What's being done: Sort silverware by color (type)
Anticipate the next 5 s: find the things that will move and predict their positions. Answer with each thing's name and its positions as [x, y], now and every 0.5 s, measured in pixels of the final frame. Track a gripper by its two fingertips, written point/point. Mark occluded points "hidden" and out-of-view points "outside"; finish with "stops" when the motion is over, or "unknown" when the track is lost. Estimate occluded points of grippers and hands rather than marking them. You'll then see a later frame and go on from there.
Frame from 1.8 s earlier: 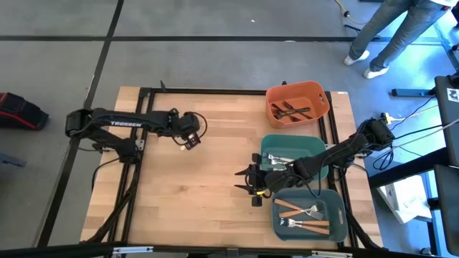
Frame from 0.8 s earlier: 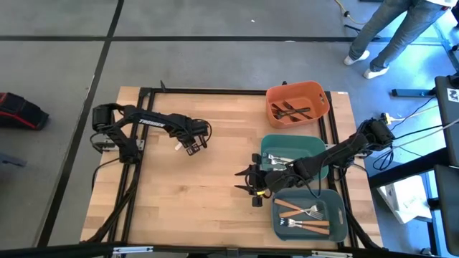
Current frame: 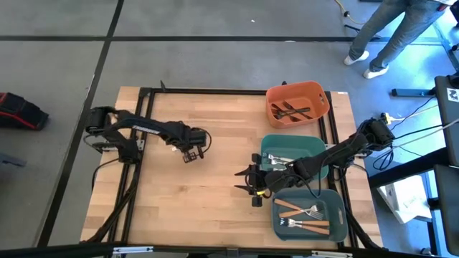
white-handled fork: [179, 145] [205, 159] [216, 167] [216, 170] [217, 174] [221, 175] [231, 173] [255, 167] [279, 161] [283, 158] [283, 155]
robot's left gripper: [187, 141]/[187, 143] [204, 152]/[205, 154] [214, 175]/[214, 177] [215, 176]/[215, 178] [216, 173]/[215, 176] [215, 174]/[215, 176] [215, 171]/[215, 177] [214, 171]/[214, 177] [216, 172]/[215, 179] stops
robot's right gripper: [235, 185]/[235, 176] [235, 183]/[235, 173] [228, 182]/[229, 173] [217, 178]/[219, 169] [215, 179]/[216, 169] [215, 177]/[216, 176] [227, 175]/[227, 175] [267, 157]/[267, 157] [290, 153]/[290, 153] [294, 153]/[294, 153] [291, 157]/[291, 157]

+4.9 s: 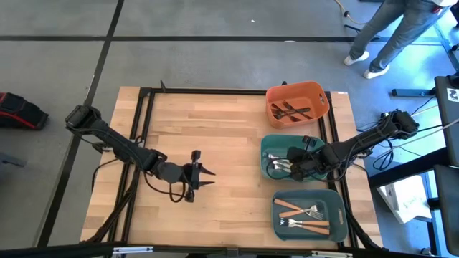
robot's left gripper: [216, 175]/[215, 181] [216, 175]/[215, 182] [216, 175]/[215, 181] [216, 175]/[215, 181] [215, 162]/[215, 168] [204, 154]/[203, 160] [189, 153]/[189, 154] [181, 145]/[181, 145] stops
robot's right gripper: [291, 157]/[291, 157] [291, 157]/[291, 157] [290, 161]/[293, 155] [270, 161]/[271, 153] [263, 154]/[264, 145] [281, 152]/[281, 143] [290, 150]/[290, 150] [295, 155]/[295, 154] [291, 156]/[291, 156] stops

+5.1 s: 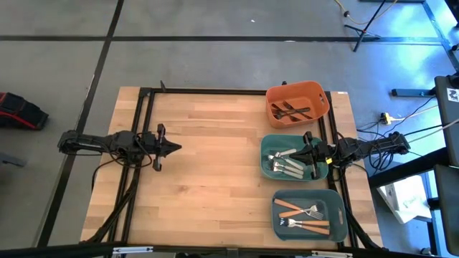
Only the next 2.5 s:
robot's right gripper: [290, 157]/[290, 157] [298, 176]/[297, 176] stops

